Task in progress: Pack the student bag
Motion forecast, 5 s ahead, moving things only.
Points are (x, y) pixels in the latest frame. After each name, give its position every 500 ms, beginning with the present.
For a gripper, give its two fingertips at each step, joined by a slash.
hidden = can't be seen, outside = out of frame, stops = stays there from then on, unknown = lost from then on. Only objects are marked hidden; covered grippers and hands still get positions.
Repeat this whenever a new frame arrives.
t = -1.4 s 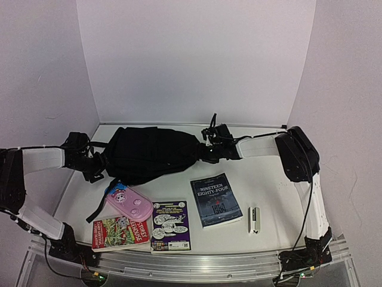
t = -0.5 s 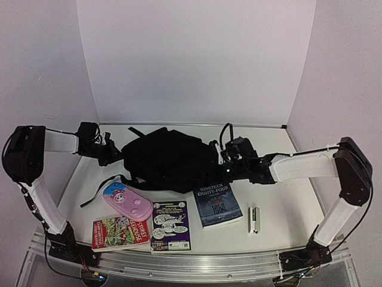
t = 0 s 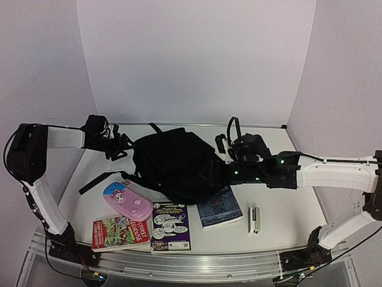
left gripper: (128, 155)/(134, 144) (136, 164)/(141, 156) (145, 173)/(147, 168) (148, 178)/(150, 175) (146, 179)/(147, 176) (144, 180)/(144, 177) (140, 179)/(141, 176) (139, 168)/(140, 165) (143, 172)/(144, 169) (148, 179)/(149, 176) (150, 180)/(151, 177)
right gripper: (210, 172)/(211, 176) (191, 181)/(192, 185) (172, 190)/(173, 194) (162, 192)/(164, 197) (164, 188)/(165, 192) (166, 183)/(167, 187) (176, 182)/(176, 186) (184, 188)/(185, 191) (185, 189)/(186, 192) (185, 189)/(186, 192) (189, 187)/(190, 190)

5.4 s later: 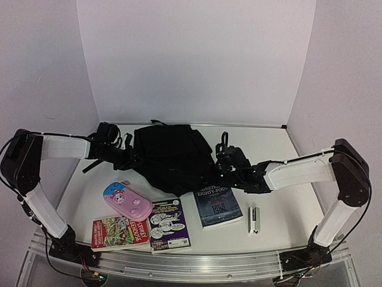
black backpack: (174, 158) (176, 160) (178, 162) (179, 163) (177, 165) (175, 166) (181, 167) (182, 168) (184, 168) stops
left gripper: (143, 164)/(143, 161) (156, 166)/(158, 155) (181, 186)/(187, 178) (187, 188)/(192, 180) (177, 180)/(179, 177) (180, 183)/(181, 180) (208, 172)/(210, 169) (210, 171)/(212, 168) (201, 172)/(203, 169) (190, 173)/(192, 170) (190, 183)/(192, 179)
right gripper: (205, 176)/(206, 180) (207, 176)/(208, 179) (208, 176)/(209, 179) (210, 175)/(211, 179) (213, 158)/(214, 160) (223, 157)/(223, 160) (224, 160)/(225, 163) (227, 159)/(228, 163) (227, 156)/(228, 160) (225, 154)/(226, 156) (225, 153)/(226, 156)

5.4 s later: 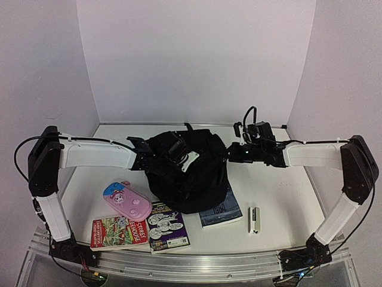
black backpack: (187, 169) (187, 170) (186, 170) (184, 170) (183, 170) (184, 164) (177, 161) (173, 166) (171, 165) (169, 157) (168, 158)
left gripper: (190, 191)/(193, 187) (196, 195)/(199, 191) (196, 195)/(198, 191) (193, 178)/(195, 175) (190, 161)/(192, 158) (164, 130)/(165, 127) (146, 119)/(147, 117) (146, 136)/(147, 135) (142, 141)/(143, 140) (137, 143)/(137, 141) (137, 140)/(141, 135)
right gripper: (226, 152)/(226, 155) (220, 152)/(220, 155) (215, 153)/(216, 157) (219, 162)/(219, 166) (222, 171)/(223, 175) (230, 163)/(231, 166) (229, 143)/(229, 146) (213, 164)/(213, 167) (214, 163)/(214, 166) (218, 138)/(219, 141) (221, 137)/(226, 143)

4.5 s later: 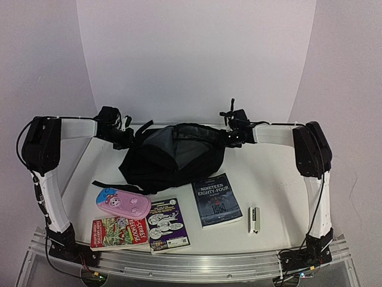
dark blue Nineteen Eighty-Four book: (216, 200) (216, 200) (216, 200) (216, 200) (216, 200) (215, 200) (215, 198) (215, 195) (214, 193) (213, 192) (193, 187)
left gripper: (137, 143)/(137, 141) (137, 140)/(141, 135) (159, 169)/(162, 160) (189, 193)/(196, 183) (197, 206)/(203, 203) (199, 211)/(203, 209) (199, 203)/(201, 201) (195, 192)/(198, 189) (190, 186)/(195, 183) (187, 181)/(192, 178) (174, 176)/(178, 174)
right gripper: (218, 138)/(219, 141) (221, 137)/(226, 143) (229, 180)/(234, 183) (228, 191)/(235, 194) (225, 194)/(232, 197) (223, 195)/(230, 198) (223, 192)/(229, 194) (224, 186)/(229, 189) (225, 183)/(229, 185) (224, 181)/(228, 183) (215, 155)/(218, 161)

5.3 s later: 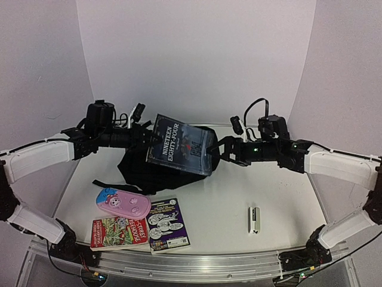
dark blue Nineteen Eighty-Four book: (181, 146) (184, 142) (192, 143) (209, 141) (214, 142) (209, 147) (199, 151) (183, 153) (168, 154) stops
left gripper: (158, 141)/(162, 138) (159, 138)/(163, 135) (159, 139)/(164, 130) (154, 143)/(159, 131) (152, 144)/(154, 135) (153, 140)/(154, 136) (158, 122)/(159, 118) (170, 124)/(171, 121) (178, 126)/(180, 123) (152, 132)/(154, 129) (131, 156)/(138, 143)
right gripper: (207, 150)/(218, 157) (201, 144)/(208, 148) (205, 142)/(210, 145) (218, 138)/(222, 142) (221, 138)/(225, 142) (216, 143)/(220, 146) (208, 147)/(213, 149) (193, 147)/(197, 150) (179, 146)/(182, 150) (181, 132)/(190, 139) (185, 145)/(197, 151)

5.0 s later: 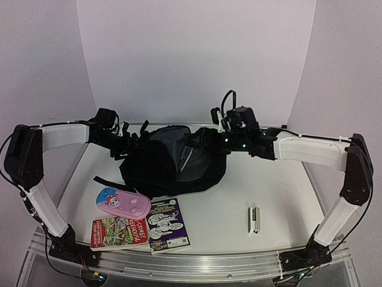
black backpack: (172, 161) (172, 161) (173, 161) (176, 159) (180, 152) stops
purple paperback book: (166, 225) (166, 225) (166, 225) (176, 216) (191, 206) (191, 206) (191, 206) (191, 206) (190, 205) (190, 206) (190, 212)
left gripper: (131, 155)/(138, 142) (129, 168)/(137, 155) (126, 181)/(135, 168) (146, 181)/(154, 172) (164, 194)/(175, 186) (166, 205)/(177, 197) (170, 210)/(182, 204) (172, 210)/(183, 205) (173, 207)/(180, 203) (174, 206)/(179, 203) (176, 210)/(179, 208)
right gripper: (186, 141)/(198, 148) (165, 193)/(174, 199) (143, 244)/(150, 250) (162, 235)/(169, 242) (184, 221)/(191, 226) (193, 192)/(203, 198) (193, 198)/(204, 201) (192, 203)/(205, 204) (192, 203)/(205, 205) (194, 201)/(207, 204) (199, 196)/(211, 200)

